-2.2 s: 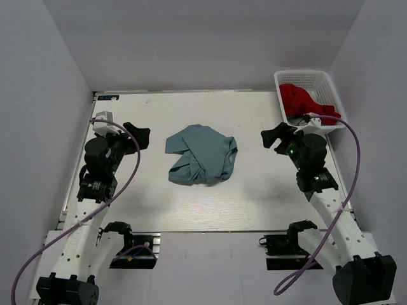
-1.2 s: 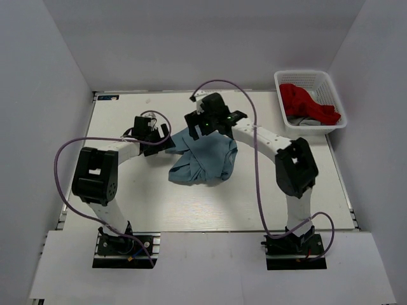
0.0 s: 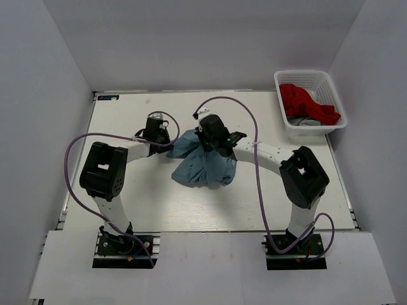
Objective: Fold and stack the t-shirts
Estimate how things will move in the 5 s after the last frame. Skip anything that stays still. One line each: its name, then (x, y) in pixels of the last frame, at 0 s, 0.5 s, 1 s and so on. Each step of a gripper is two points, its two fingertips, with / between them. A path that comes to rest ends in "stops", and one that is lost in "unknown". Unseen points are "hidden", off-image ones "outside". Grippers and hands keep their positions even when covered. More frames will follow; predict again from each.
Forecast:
blue-grey t-shirt: (202, 159) (197, 155) (198, 141) (200, 137) (197, 150) (200, 161) stops
robot's left gripper: (171, 147)/(171, 147) (158, 147)/(158, 147) (134, 107)/(134, 107) (73, 111)/(73, 111) (94, 101)/(94, 101) (131, 109)/(131, 109) (129, 115)/(144, 106) (132, 155)/(149, 144) (134, 173)/(151, 162) (143, 164)/(146, 162) (146, 164)/(146, 164)
robot's right gripper: (203, 143)/(204, 142) (216, 140)/(216, 140) (249, 115)/(249, 115) (300, 106)/(300, 106) (278, 97)/(278, 97) (257, 106)/(257, 106) (243, 105)/(261, 107) (245, 152)/(264, 155) (244, 185)/(262, 188) (222, 209)/(237, 199) (203, 214)/(214, 198)

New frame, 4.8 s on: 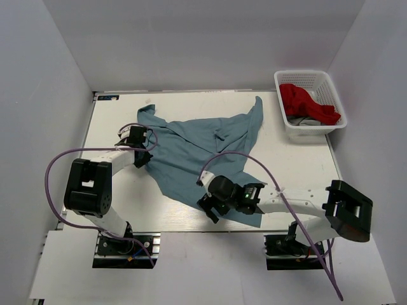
blue-grey t-shirt: (202, 163) (201, 163) (206, 151) (193, 137) (192, 138) (175, 159) (179, 158) (188, 152) (192, 144) stops
robot's left gripper: (146, 162)/(146, 162) (145, 166)/(145, 166) (144, 138)/(144, 138) (138, 89)/(138, 89) (109, 59)/(109, 59) (64, 84)/(64, 84) (92, 63)/(92, 63) (147, 86)/(147, 86) (149, 88)/(165, 80) (151, 112)/(168, 105) (152, 163)/(169, 155)
robot's right gripper: (207, 214)/(220, 199) (206, 199)/(206, 199) (223, 169)/(223, 169) (245, 125)/(245, 125) (273, 92)/(273, 92) (285, 120)/(285, 120) (259, 78)/(259, 78) (231, 77)/(231, 77) (229, 82)/(246, 80) (222, 117)/(239, 115) (226, 173)/(242, 174)

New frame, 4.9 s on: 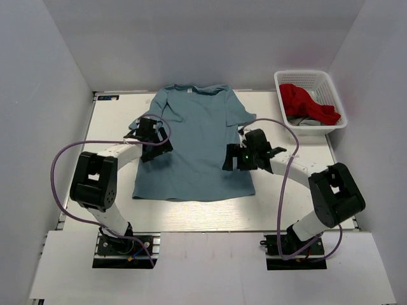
blue-grey t-shirt: (193, 145) (193, 150) (195, 156) (196, 160) (196, 158) (209, 151) (208, 151) (207, 151) (207, 151) (207, 153) (206, 156)
robot's left gripper: (153, 157)/(170, 150) (159, 185)/(176, 176) (207, 191)/(220, 193) (179, 127)/(198, 124) (144, 134)/(161, 128) (160, 173)/(177, 167) (165, 148)/(182, 141) (165, 150)/(182, 144) (165, 150)/(182, 144) (168, 141)/(185, 136) (166, 141)/(183, 137)
robot's right gripper: (223, 167)/(239, 167) (234, 164)/(250, 169) (238, 123)/(255, 127) (224, 170)/(240, 169) (225, 166)/(241, 169) (243, 124)/(259, 129) (216, 155)/(231, 146) (207, 195)/(218, 179) (207, 192)/(207, 192) (180, 226)/(180, 226) (176, 237)/(178, 217)

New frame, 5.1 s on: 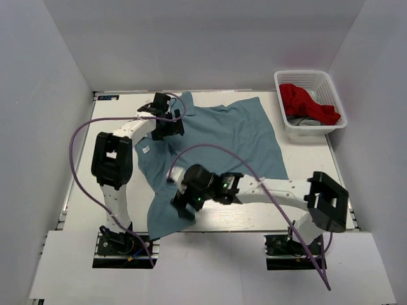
blue-grey t-shirt: (205, 156) (206, 157) (202, 156) (197, 154) (197, 154) (197, 149) (195, 141) stops
robot's left gripper: (164, 139)/(181, 134) (151, 166)/(169, 158) (143, 168)/(160, 159) (131, 150)/(149, 144) (142, 120)/(160, 116) (148, 113)/(164, 110) (149, 101)/(165, 98) (139, 126)/(157, 118) (138, 199)/(155, 186) (140, 214)/(155, 198) (146, 210)/(147, 209)
robot's right gripper: (179, 215)/(188, 197) (226, 162)/(245, 161) (239, 166)/(256, 170) (236, 158)/(252, 162) (236, 128)/(253, 130) (238, 119)/(253, 123) (242, 106)/(256, 109) (238, 132)/(254, 133) (238, 143)/(252, 146) (237, 144)/(251, 147) (241, 145)/(255, 149)

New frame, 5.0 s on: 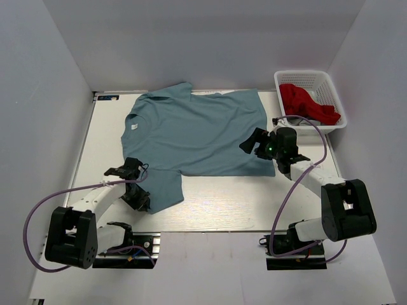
blue-grey t-shirt: (194, 139) (194, 139) (194, 139) (197, 143) (199, 143) (200, 136) (199, 131) (199, 127) (199, 127) (199, 128) (195, 156)
robot's left gripper: (146, 210)/(147, 209) (145, 204)/(145, 204) (146, 201)/(146, 201) (147, 205)/(147, 205) (158, 191)/(158, 191) (159, 145)/(159, 145) (151, 124)/(151, 124) (144, 114)/(150, 110) (139, 119)/(154, 109) (146, 150)/(161, 139) (139, 188)/(154, 174)
robot's right gripper: (241, 145)/(255, 149) (255, 154)/(271, 161) (257, 169)/(269, 177) (268, 178)/(268, 178) (266, 185)/(266, 185) (262, 153)/(262, 153) (262, 135)/(262, 135) (261, 125)/(264, 127) (247, 127)/(263, 133) (244, 142)/(261, 148) (240, 173)/(257, 177)

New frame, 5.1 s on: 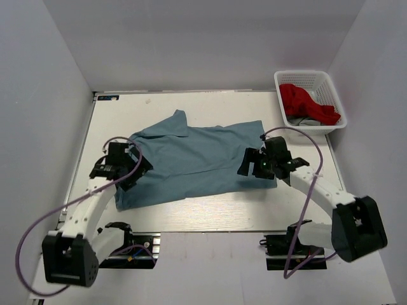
robot's left gripper: (136, 182)/(151, 168) (132, 166)/(147, 153) (133, 155)/(143, 146) (137, 177)/(149, 168) (136, 172)/(147, 162) (142, 167)/(142, 167) (140, 159)/(140, 159) (143, 153)/(147, 150) (149, 117)/(167, 113) (182, 128)/(198, 130) (181, 128)/(188, 129)
robot's right gripper: (238, 172)/(255, 174) (236, 164)/(253, 166) (236, 164)/(253, 165) (236, 164)/(253, 165) (235, 166)/(252, 167) (236, 165)/(253, 167) (236, 165)/(253, 167) (236, 165)/(253, 167) (239, 158)/(256, 160) (247, 150)/(265, 155) (249, 153)/(267, 158)

